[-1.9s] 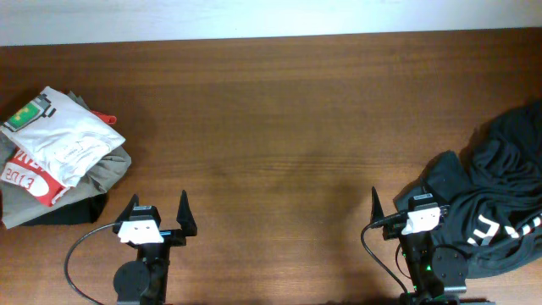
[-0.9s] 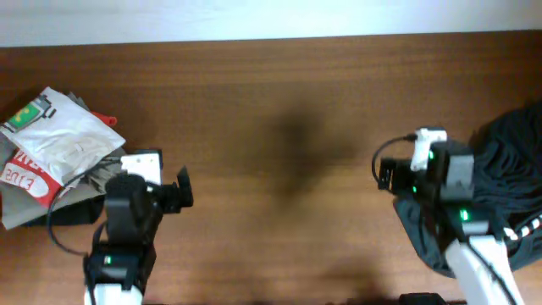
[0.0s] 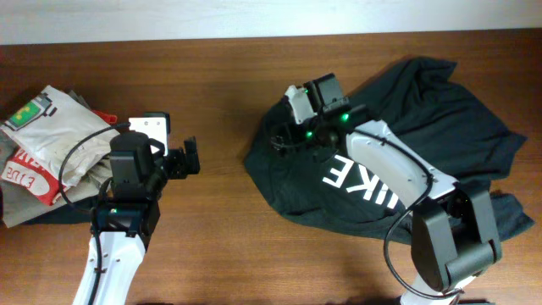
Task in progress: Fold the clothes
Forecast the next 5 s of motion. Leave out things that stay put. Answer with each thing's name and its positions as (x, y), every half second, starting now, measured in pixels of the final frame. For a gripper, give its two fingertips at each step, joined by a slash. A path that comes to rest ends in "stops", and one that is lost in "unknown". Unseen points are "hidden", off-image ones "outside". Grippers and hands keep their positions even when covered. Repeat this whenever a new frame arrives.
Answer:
dark green Nike T-shirt: (394, 157) (391, 159) (284, 122) (255, 112) (236, 116) (216, 125) (254, 117) (263, 127) (267, 123) (285, 114) (290, 114)
robot's left gripper: (149, 141)/(192, 140) (228, 148)/(257, 157) (179, 42)/(180, 42) (200, 179)/(238, 172) (219, 198)/(219, 198) (134, 184)/(134, 184) (167, 169)/(167, 169) (156, 175)/(156, 175) (160, 164)/(160, 164) (157, 109)/(157, 109) (100, 68)/(100, 68)
robot's right gripper: (271, 142)/(302, 131) (390, 140)/(429, 150) (392, 141)/(431, 152) (392, 139)/(432, 150) (392, 141)/(431, 151) (293, 165)/(321, 161) (349, 113)/(370, 109) (375, 180)/(401, 188) (415, 177)/(415, 177) (458, 113)/(458, 113) (515, 70)/(515, 70)

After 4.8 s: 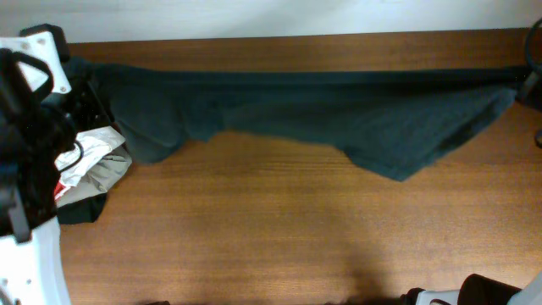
dark green Nike T-shirt: (296, 108) (285, 109) (296, 83) (311, 133) (309, 120) (307, 110) (306, 109) (305, 108) (305, 107) (307, 107) (308, 125)
robot's left gripper: (97, 83)/(97, 83) outside (177, 124)/(177, 124) (189, 199)/(189, 199) (182, 119)/(208, 110) (216, 159)/(248, 162) (242, 157)/(263, 162) (244, 150)/(264, 159) (257, 156)/(257, 156) (195, 116)/(234, 124) (198, 151)/(198, 151)
robot's right gripper: (532, 74)/(532, 74) outside/(473, 0) (462, 125)/(462, 125) (462, 193)/(462, 193) (425, 118)/(451, 131) (430, 158)/(430, 158) (430, 158)/(430, 158) (430, 158)/(430, 158) (430, 158)/(430, 158) (430, 159)/(430, 159) (431, 163)/(431, 163)

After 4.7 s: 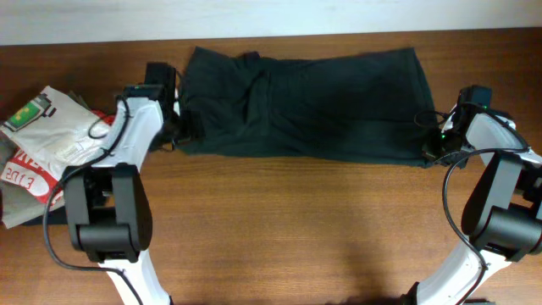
dark green Nike T-shirt: (308, 107) (308, 137) (307, 156) (307, 156) (306, 156) (306, 160) (305, 163) (306, 172) (307, 184) stops
robot's left gripper: (163, 146)/(199, 137) (188, 186)/(188, 186) (149, 170)/(190, 163) (175, 96)/(210, 94) (201, 104)/(201, 104) (199, 113)/(199, 113) (203, 113)/(203, 113) (197, 139)/(197, 139) (184, 178)/(204, 174) (188, 158)/(208, 155) (209, 190)/(209, 190)
robot's right gripper: (430, 159)/(430, 159) (439, 189)/(439, 189) (450, 160)/(481, 177) (435, 150)/(464, 165) (439, 129)/(452, 134) (400, 89)/(424, 95) (402, 92)/(402, 92) (448, 145)/(448, 146) (441, 182)/(472, 191) (418, 185)/(450, 194) (419, 186)/(449, 194)

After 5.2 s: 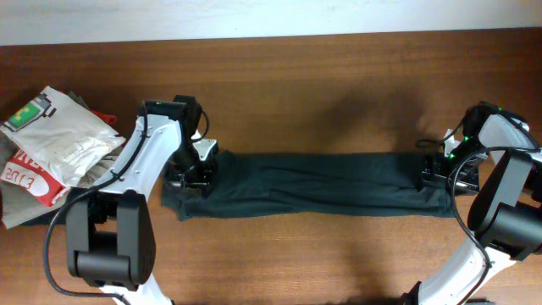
dark green Nike T-shirt: (307, 184) (307, 184) (307, 184) (307, 184) (307, 184) (293, 182) (279, 182) (276, 181) (276, 181) (271, 175) (269, 175)
robot's left gripper: (205, 197)/(205, 197) (199, 148)/(217, 150) (245, 157)/(245, 157) (247, 166)/(255, 172) (195, 137)/(210, 139) (180, 140)/(196, 139) (180, 140)/(196, 139) (180, 140)/(197, 139) (184, 198)/(211, 195) (187, 176)/(187, 176) (260, 150)/(260, 150)
robot's right gripper: (419, 186)/(449, 194) (419, 186)/(449, 194) (419, 185)/(449, 194) (419, 185)/(449, 194) (417, 188)/(438, 194) (416, 162)/(417, 162) (329, 164)/(331, 163) (307, 176)/(321, 172) (339, 146)/(356, 144) (352, 145)/(370, 143) (396, 139)/(416, 141)

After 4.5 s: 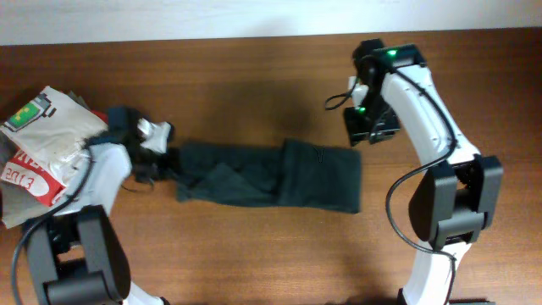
dark green Nike T-shirt: (271, 175) (269, 175) (267, 174) (265, 174) (283, 174) (300, 175) (318, 175) (327, 170) (337, 165) (341, 161) (338, 152)
robot's left gripper: (187, 176)/(187, 176) (260, 150)/(260, 150) (257, 102)/(278, 111) (172, 101)/(199, 101) (204, 109)/(230, 112) (267, 145)/(289, 155) (270, 147)/(291, 157) (271, 147)/(292, 156) (272, 150)/(293, 159) (297, 117)/(313, 125) (276, 167)/(280, 169)
robot's right gripper: (352, 145)/(370, 143) (396, 139)/(416, 141) (375, 138)/(397, 140) (271, 173)/(286, 168) (370, 187)/(373, 187) (344, 177)/(349, 176) (364, 185)/(379, 187) (342, 198)/(342, 198) (383, 206)/(400, 208) (374, 166)/(402, 171) (352, 130)/(376, 130)

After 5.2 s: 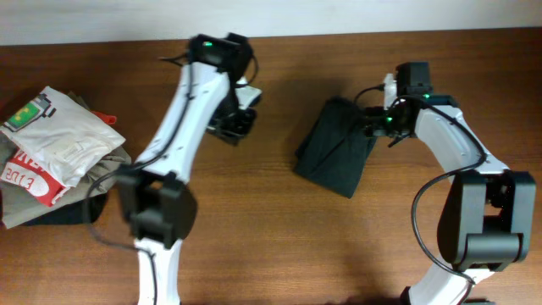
dark green Nike T-shirt: (337, 147) (287, 169) (271, 179) (178, 157) (86, 134) (65, 131) stops
robot's left gripper: (237, 144)/(241, 146) (149, 179)/(166, 177) (246, 146)/(268, 156) (169, 108)/(170, 108) (28, 102)/(29, 102) (26, 116)/(70, 102) (140, 192)/(183, 189) (103, 205)/(155, 197) (137, 199)/(183, 197) stops
robot's right gripper: (365, 127)/(395, 127) (329, 142)/(358, 139) (335, 141)/(373, 139) (336, 143)/(374, 141) (336, 143)/(374, 141) (335, 142)/(373, 140) (368, 165)/(410, 170) (391, 138)/(437, 143) (391, 169)/(436, 173) (399, 175)/(447, 176) (391, 184)/(438, 183)

